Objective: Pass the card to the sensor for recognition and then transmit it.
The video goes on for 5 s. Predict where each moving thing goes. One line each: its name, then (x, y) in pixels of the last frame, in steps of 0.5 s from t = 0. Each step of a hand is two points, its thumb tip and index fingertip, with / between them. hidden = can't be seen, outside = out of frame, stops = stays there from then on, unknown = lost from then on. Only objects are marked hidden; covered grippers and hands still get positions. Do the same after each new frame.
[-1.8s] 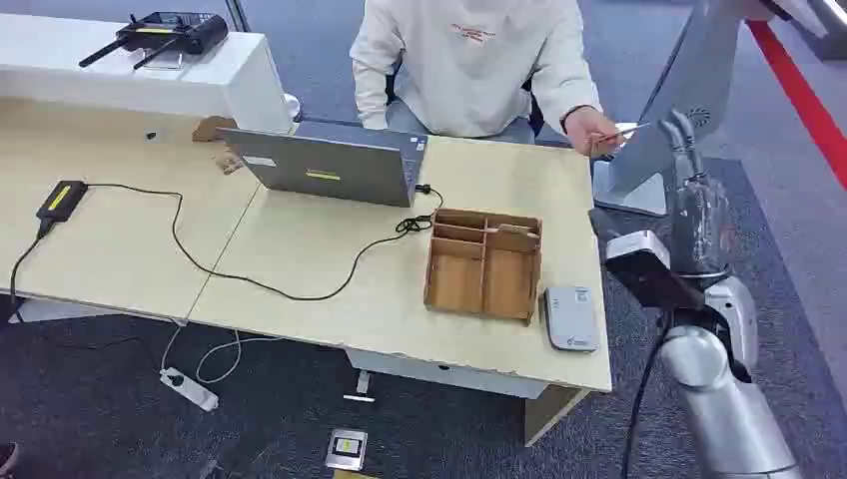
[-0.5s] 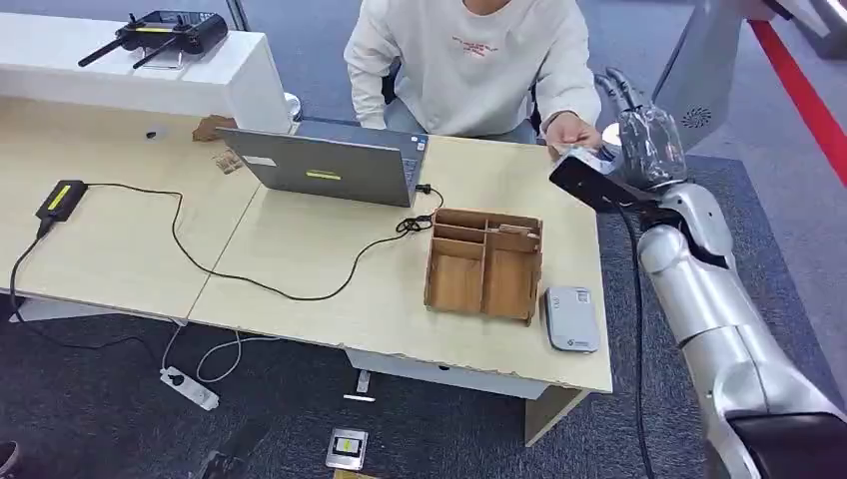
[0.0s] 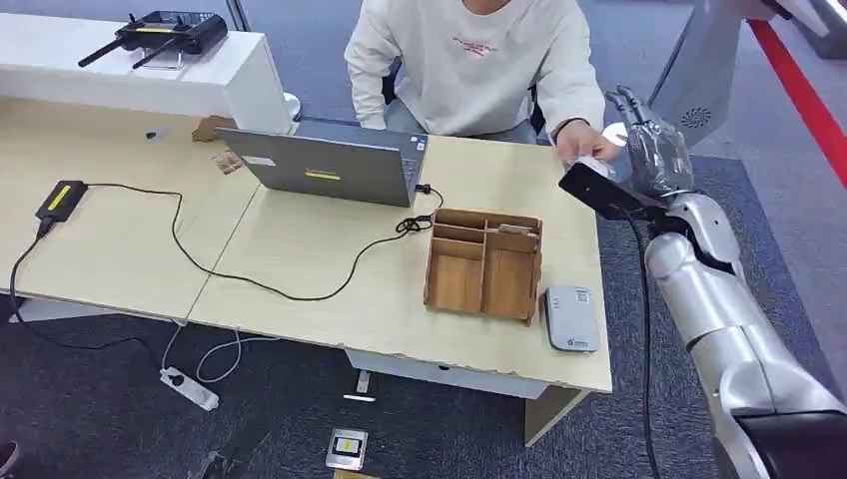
tan printed card: (597, 159) (603, 155) (610, 157) (611, 161) (624, 191) (644, 234) (649, 238) (656, 253) (640, 283) (620, 300) (605, 298)
right robot hand: (592, 161)/(607, 94) (603, 159)/(604, 131) (609, 161)/(603, 150) (612, 163)/(606, 151) (624, 193)/(619, 182) (640, 237)/(637, 226) (645, 241)/(640, 231) (654, 255)/(649, 244) (641, 283)/(636, 272) (622, 300)/(618, 289) (607, 298)/(603, 288)
left robot hand: (226, 466)/(213, 454) (228, 464)/(215, 452) (228, 465)/(216, 454) (226, 471)/(214, 460) outside outside outside (226, 476)/(214, 467) (243, 463)/(225, 453) (257, 451)/(235, 443) (260, 450)/(237, 442)
human hand: (602, 147)/(586, 160) (599, 148)/(586, 161) (591, 149)/(578, 169) (531, 133)/(521, 147) outside outside outside outside outside outside outside

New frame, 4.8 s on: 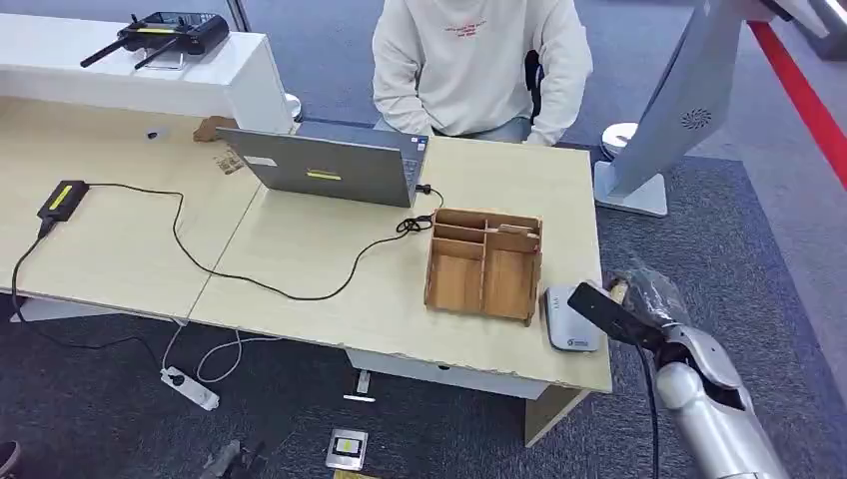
tan printed card: (610, 296) (597, 301) (589, 299) (605, 273) (620, 247) (633, 216) (635, 165) (616, 147) (582, 140) (532, 132) (545, 180)
right robot hand: (613, 296)/(609, 286) (599, 301)/(595, 290) (592, 299)/(586, 289) (606, 274)/(601, 263) (620, 248)/(615, 237) (632, 217)/(626, 205) (635, 166)/(628, 154) (619, 148)/(614, 137) (592, 156)/(595, 117) (556, 175)/(573, 91) (545, 184)/(566, 101)
left robot hand: (259, 450)/(237, 442) (260, 450)/(237, 441) (261, 450)/(237, 441) (261, 450)/(238, 441) (262, 451)/(239, 441) (263, 450)/(240, 439) (268, 444)/(244, 434) (268, 444)/(245, 433) (261, 448)/(238, 438) (251, 454)/(229, 446) (234, 467)/(216, 456)
human hand: outside outside outside outside outside (506, 127)/(515, 137) (571, 153)/(594, 147) (580, 155)/(600, 144) (557, 141)/(573, 137) (520, 126)/(532, 134) (551, 155)/(556, 168)

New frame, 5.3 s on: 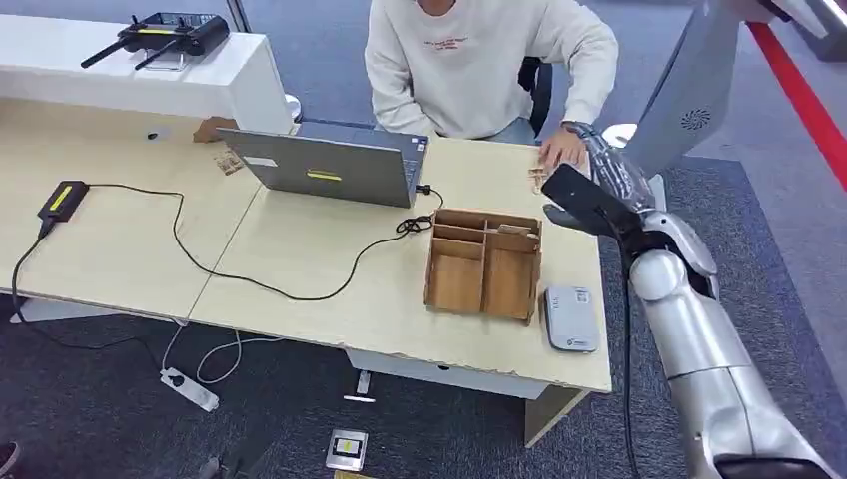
right robot hand: (545, 209)/(562, 124) (561, 246)/(585, 165) (559, 248)/(585, 167) (544, 248)/(568, 175) (534, 248)/(554, 188) (529, 250)/(547, 192) (522, 251)/(534, 196) (514, 252)/(523, 198) (511, 253)/(518, 200) (511, 254)/(517, 201) (517, 249)/(525, 191)
left robot hand: (234, 468)/(216, 458) (246, 459)/(224, 450) (255, 451)/(229, 442) (256, 451)/(230, 443) (255, 452)/(230, 444) (259, 449)/(233, 440) (262, 443)/(236, 434) (264, 438)/(238, 430) stops
human hand: (540, 157)/(548, 169) (532, 163)/(537, 183) stops

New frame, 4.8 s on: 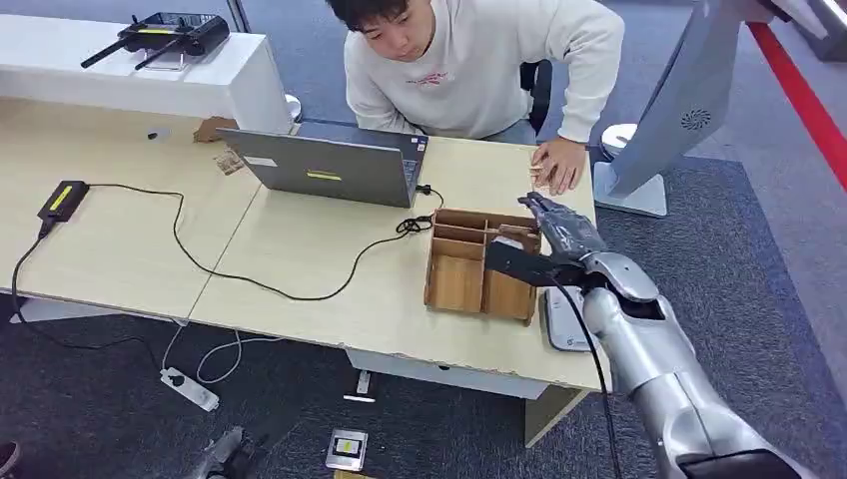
right robot hand: (512, 254)/(519, 200) (524, 240)/(535, 179) (536, 226)/(551, 158) (535, 231)/(546, 163) (521, 247)/(528, 187) (510, 252)/(514, 198) (501, 254)/(502, 202) (496, 254)/(494, 201) (497, 255)/(494, 202) stops
left robot hand: (266, 437)/(241, 427) (267, 435)/(242, 426) (268, 434)/(243, 424) (270, 432)/(244, 422) (271, 430)/(246, 421) (272, 429)/(247, 420) (273, 429)/(247, 419) stops

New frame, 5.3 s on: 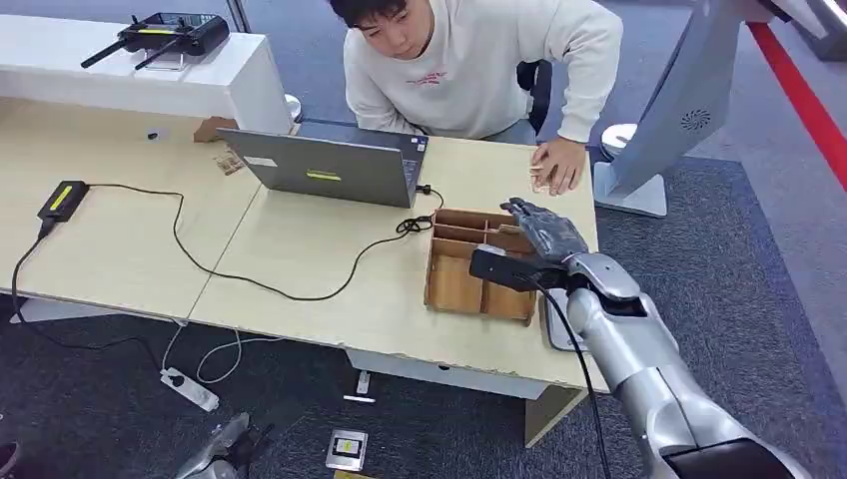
tan printed card: (515, 232) (515, 232) (515, 232) (515, 232) (515, 232) (515, 232) (517, 235) (522, 240) (535, 229) (562, 194) (565, 192)
wooden desk organizer: (483, 265) (483, 265) (483, 265) (483, 265) (483, 265) (483, 265) (484, 271) (486, 283) stops
right robot hand: (502, 257)/(500, 205) (503, 257)/(503, 206) (506, 246)/(510, 194) (508, 243)/(512, 192) (510, 243)/(514, 193) (511, 243)/(515, 195) (516, 241)/(517, 221) (523, 244)/(524, 232) (538, 233)/(537, 221) (572, 195)/(566, 182) (581, 193)/(576, 179)
human hand: (532, 163)/(537, 184) (532, 163)/(537, 184) (532, 163)/(537, 184) (532, 163)/(537, 184) (532, 163)/(537, 184) (532, 163)/(537, 184) (532, 163)/(537, 184) (532, 163)/(537, 184) (532, 163)/(537, 184) (536, 166)/(543, 183) (557, 181)/(569, 187)

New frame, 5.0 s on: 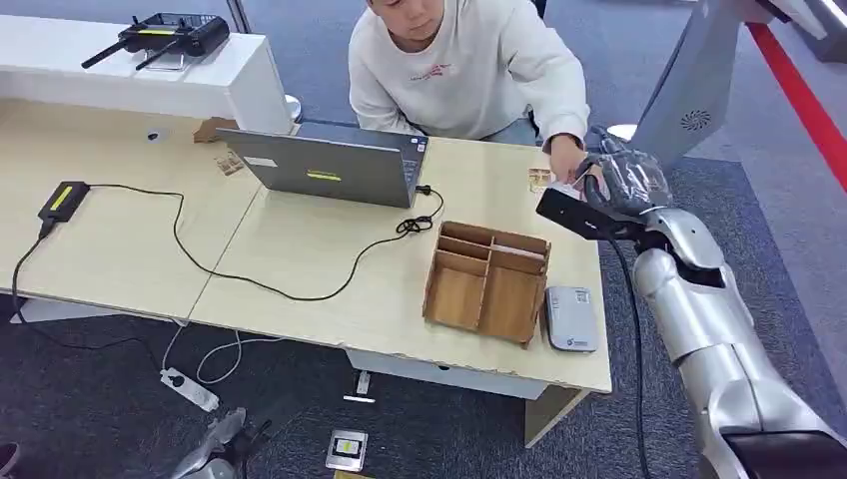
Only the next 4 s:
tan printed card: (565, 192) (538, 178) (525, 175) (528, 180) (531, 183) (531, 183) (531, 183) (531, 183) (523, 188)
right robot hand: (581, 193)/(576, 179) (592, 121)/(582, 115) (594, 103)/(596, 50) (629, 104)/(645, 39) (652, 142)/(655, 112) (622, 205)/(600, 157) (594, 193)/(568, 138) (569, 180)/(548, 138) (543, 163)/(560, 127)
left robot hand: (270, 421)/(244, 409) (271, 420)/(245, 407) (267, 422)/(243, 409) (254, 437)/(229, 424) (233, 460)/(211, 451) (221, 474)/(201, 464) outside outside outside
human hand: (557, 181)/(569, 187) (534, 171)/(540, 181) (529, 164)/(534, 172) (521, 165)/(528, 173) (495, 195)/(501, 209) (471, 230)/(478, 248) (461, 222)/(474, 228) (508, 169)/(544, 184) (517, 176)/(540, 188)

